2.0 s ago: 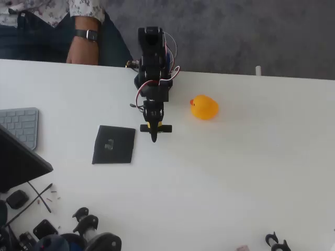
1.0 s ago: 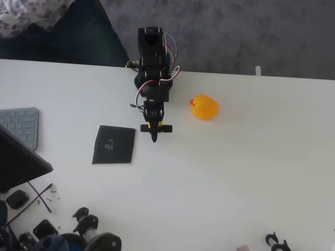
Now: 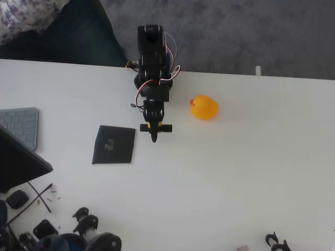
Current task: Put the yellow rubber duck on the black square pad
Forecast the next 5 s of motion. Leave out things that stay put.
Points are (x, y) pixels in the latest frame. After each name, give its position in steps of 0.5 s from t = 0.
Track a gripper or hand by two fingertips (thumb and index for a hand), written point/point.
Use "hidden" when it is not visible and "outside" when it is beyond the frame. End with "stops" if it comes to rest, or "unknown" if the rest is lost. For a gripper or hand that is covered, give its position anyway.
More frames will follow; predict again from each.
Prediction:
black robot gripper: (154, 141)/(154, 142) (153, 146)/(154, 148) (153, 152)/(154, 153) (153, 152)/(154, 153) (151, 152)/(155, 153) (151, 146)/(155, 148) (150, 145)/(155, 147) (175, 142)/(180, 142) (212, 121)/(217, 119) (208, 101)/(214, 99) (209, 101)/(214, 98)

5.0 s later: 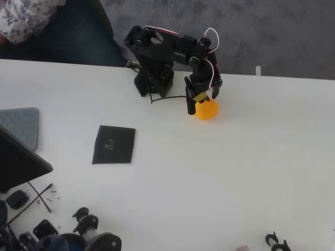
black robot gripper: (209, 101)/(214, 98) (212, 106)/(218, 104) (210, 111)/(216, 109) (210, 111)/(216, 110) (210, 111)/(225, 108) (196, 98)/(225, 89) (191, 99)/(219, 93) (193, 103)/(220, 96) (193, 103)/(217, 98) (192, 102)/(215, 99) (192, 101)/(213, 98)

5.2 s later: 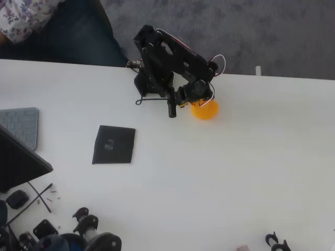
black robot gripper: (192, 100)/(212, 98) (194, 106)/(214, 102) (198, 111)/(217, 107) (202, 112)/(221, 106) (205, 112)/(226, 103) (207, 114)/(228, 107) (198, 98)/(220, 93) (196, 97)/(215, 92) (197, 94)/(215, 88) (199, 96)/(215, 91) (196, 98)/(206, 96)

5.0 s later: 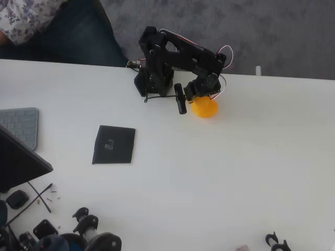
yellow rubber duck: (204, 105) (197, 121) (189, 136) (172, 148) (124, 143) (116, 137) (107, 134) (108, 141) (116, 142) stops
black robot gripper: (196, 98)/(206, 96) (188, 110)/(199, 111) (181, 123)/(192, 127) (166, 133)/(175, 140) (129, 131)/(130, 138) (122, 127)/(121, 133) (114, 125)/(112, 130) (114, 131)/(111, 138) (120, 132)/(118, 139) (129, 134)/(130, 143) (139, 136)/(142, 147)

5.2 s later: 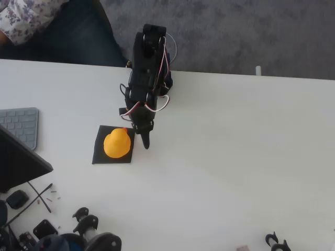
black robot gripper: (143, 137)/(147, 149) (147, 138)/(149, 149) (150, 140)/(152, 150) (153, 141)/(154, 148) (153, 138)/(153, 140) stops

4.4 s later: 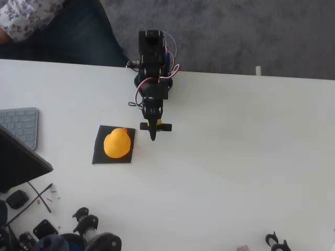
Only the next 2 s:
human hand: outside (1, 44)/(7, 54) (17, 56)/(25, 67) (22, 59)/(32, 71) (20, 58)/(31, 71)

